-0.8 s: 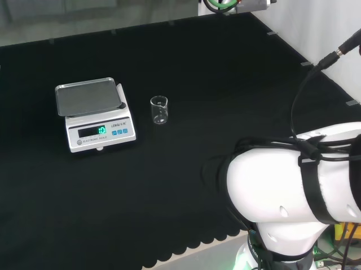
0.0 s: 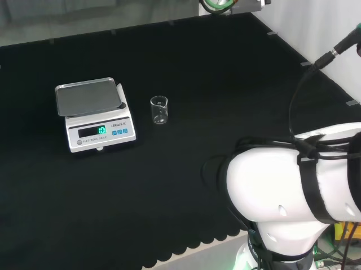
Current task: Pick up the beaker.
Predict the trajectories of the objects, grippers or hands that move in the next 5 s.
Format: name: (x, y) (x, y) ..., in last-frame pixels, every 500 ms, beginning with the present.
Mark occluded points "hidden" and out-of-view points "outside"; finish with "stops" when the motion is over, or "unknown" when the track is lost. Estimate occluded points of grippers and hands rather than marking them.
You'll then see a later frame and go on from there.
robot's hand: outside outside outside (185, 25) (171, 48) (163, 59) (158, 74) (158, 82) (158, 89) (153, 93) (140, 95)

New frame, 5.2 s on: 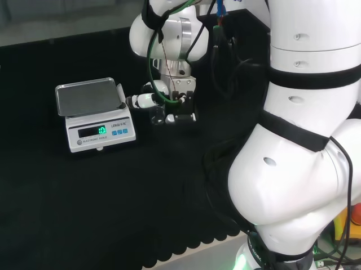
small clear glass beaker: (157, 111) (157, 112) (157, 113) (157, 113) (156, 112) (155, 111) (152, 112) (152, 112) (154, 112) (156, 106) (160, 94)
robot's hand: (138, 96) (137, 98) (147, 102) (160, 112) (166, 119) (161, 116) (151, 113) (153, 110) (162, 115) (163, 108) (168, 97)

